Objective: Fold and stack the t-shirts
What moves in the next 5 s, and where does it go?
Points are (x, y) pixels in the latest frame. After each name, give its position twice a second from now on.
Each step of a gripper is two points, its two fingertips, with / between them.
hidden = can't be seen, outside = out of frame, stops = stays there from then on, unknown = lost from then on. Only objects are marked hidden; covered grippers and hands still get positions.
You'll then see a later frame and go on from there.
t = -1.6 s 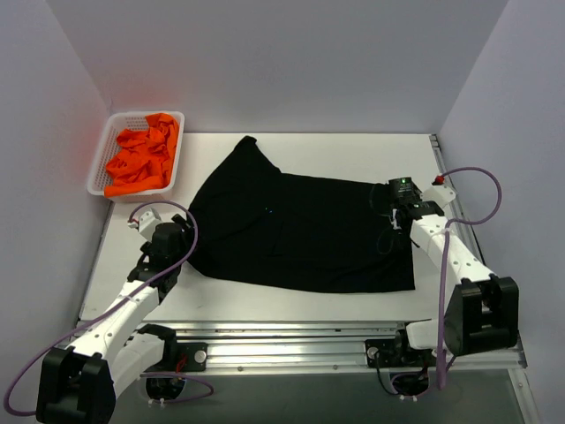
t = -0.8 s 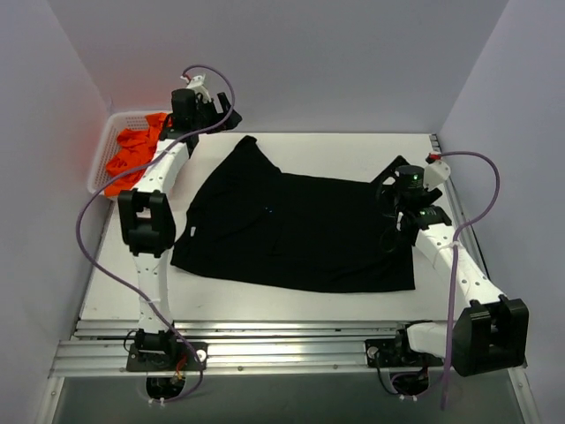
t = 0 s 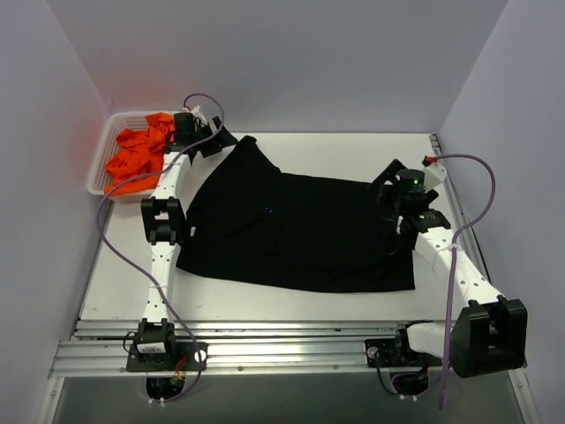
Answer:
left gripper: (237, 141)/(220, 153) (239, 148)/(225, 157) (239, 161)/(231, 167) (231, 190)/(228, 193) (230, 205)/(227, 209) (226, 158)/(208, 164) (230, 145)/(209, 153) (232, 160)/(211, 167) (220, 169)/(212, 173) (216, 171)/(212, 175) (216, 171)/(212, 174)
right gripper: (369, 186)/(395, 160) (370, 190)/(384, 176) (369, 190)/(372, 187) (360, 181)/(364, 177) (354, 179)/(358, 175) (350, 169)/(363, 156) (349, 168)/(367, 150) (350, 171)/(367, 156) (368, 172)/(383, 159) (374, 167)/(389, 154) (373, 171)/(382, 163)

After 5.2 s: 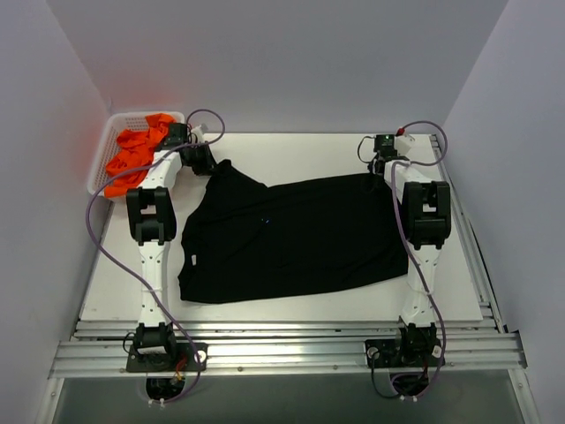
black t-shirt: (288, 236) (287, 234) (287, 232) (290, 235) (294, 245) (295, 249) (295, 249) (295, 244) (270, 238) (251, 245) (242, 248)
left gripper: (216, 170)/(212, 174) (210, 167)/(206, 170) (208, 160)/(204, 164) (212, 171)/(208, 175) (218, 205)/(208, 210) (218, 235)/(201, 242) (218, 246)/(210, 250) (245, 210)/(240, 212) (258, 173)/(252, 175) (270, 149)/(251, 154) (247, 116)/(220, 132)
right gripper: (373, 175)/(377, 171) (373, 175)/(378, 171) (376, 171)/(380, 167) (381, 176)/(386, 172) (388, 196)/(395, 191) (383, 204)/(392, 196) (369, 206)/(375, 202) (359, 216)/(364, 212) (301, 263)/(304, 257) (265, 254)/(276, 234) (269, 193)/(286, 170)

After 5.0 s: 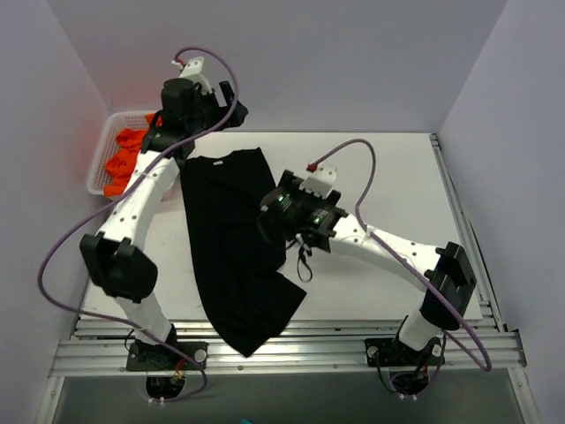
black t-shirt: (242, 248) (242, 248) (242, 248) (242, 248) (252, 243) (289, 223) (289, 223) (289, 223) (289, 223) (289, 224) (293, 228)
left gripper: (247, 113)/(221, 129) (234, 179)/(212, 187) (233, 179)/(212, 187) (231, 180)/(213, 187) (220, 181)/(214, 185) (237, 192)/(215, 201) (251, 203)/(229, 213) (240, 245)/(219, 255) (245, 280)/(229, 290) (246, 297)/(239, 302) (254, 308)/(249, 312)
right gripper: (269, 194)/(286, 171) (272, 167)/(279, 143) (264, 161)/(268, 139) (264, 169)/(266, 152) (286, 167)/(289, 161) (333, 148)/(335, 143) (321, 153)/(326, 130) (319, 203)/(328, 178) (311, 261)/(328, 233) (317, 261)/(338, 232) (323, 264)/(345, 235)

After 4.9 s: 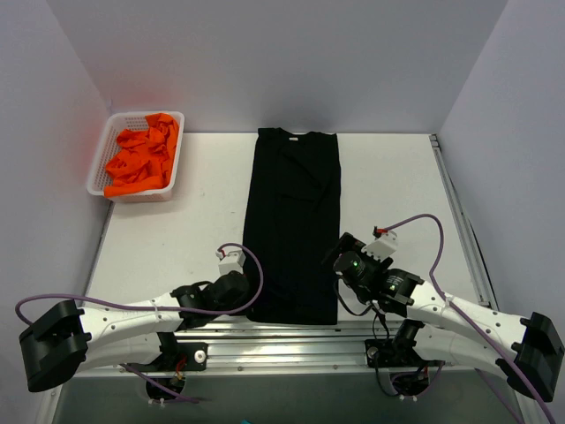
black t-shirt: (293, 228) (294, 230) (295, 231) (295, 231) (295, 231) (295, 231) (295, 230) (290, 224) (290, 210) (290, 201) (290, 200)
left gripper: (253, 308)/(249, 312) (255, 309)/(246, 313) (257, 296)/(242, 304) (262, 289)/(244, 299) (262, 297)/(245, 309) (261, 307)/(249, 317) (258, 311)/(253, 315) (246, 301)/(242, 305) (257, 256)/(252, 260) (271, 193)/(255, 201) (257, 182)/(236, 192)
right gripper: (323, 263)/(346, 233) (325, 274)/(340, 248) (328, 295)/(338, 270) (326, 309)/(333, 296) (325, 312)/(329, 306) (325, 312)/(330, 305) (327, 310)/(332, 304) (317, 295)/(321, 289) (302, 261)/(306, 255) (301, 192)/(307, 178) (312, 192)/(320, 172)

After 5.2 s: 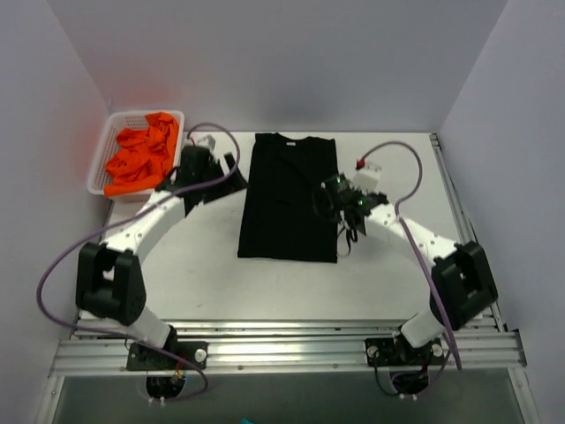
black t-shirt: (290, 200) (290, 200) (290, 200) (292, 203) (291, 214) (290, 210) (290, 202) (288, 203) (288, 185) stops
left gripper: (247, 184)/(226, 195) (254, 238)/(236, 249) (252, 249)/(244, 256) (250, 253)/(246, 258) (245, 265)/(241, 270) (245, 247)/(241, 252) (246, 223)/(242, 228) (245, 200)/(241, 206) (248, 145)/(233, 158) (244, 153)/(226, 166) (238, 173)/(220, 184)
right gripper: (317, 201)/(327, 181) (323, 244)/(332, 224) (321, 252)/(326, 241) (320, 254)/(324, 249) (331, 263)/(335, 258) (330, 248)/(334, 242) (326, 227)/(331, 222) (315, 196)/(319, 191) (330, 153)/(341, 139) (326, 159)/(335, 142) (317, 173)/(322, 154)

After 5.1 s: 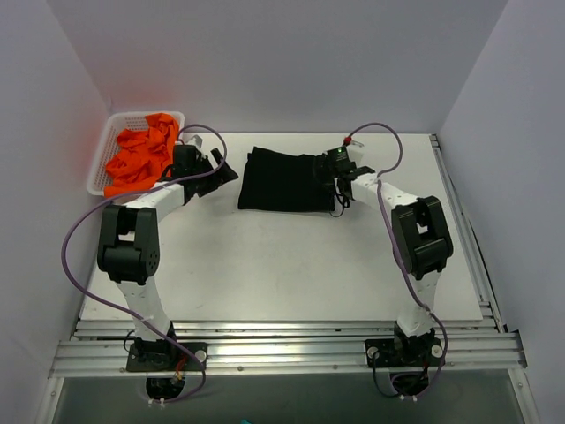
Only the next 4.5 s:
black t-shirt: (288, 182) (288, 181) (317, 169) (374, 161) (394, 170) (392, 177) (390, 179) (392, 179) (402, 175) (420, 180)
right gripper: (315, 175)/(320, 156) (310, 172)/(313, 164) (341, 158)/(344, 153) (401, 153)/(404, 148) (414, 172)/(418, 167) (400, 182)/(404, 176) (383, 165)/(396, 144) (361, 171)/(364, 165) (378, 159)/(381, 153) (378, 151)/(390, 140)

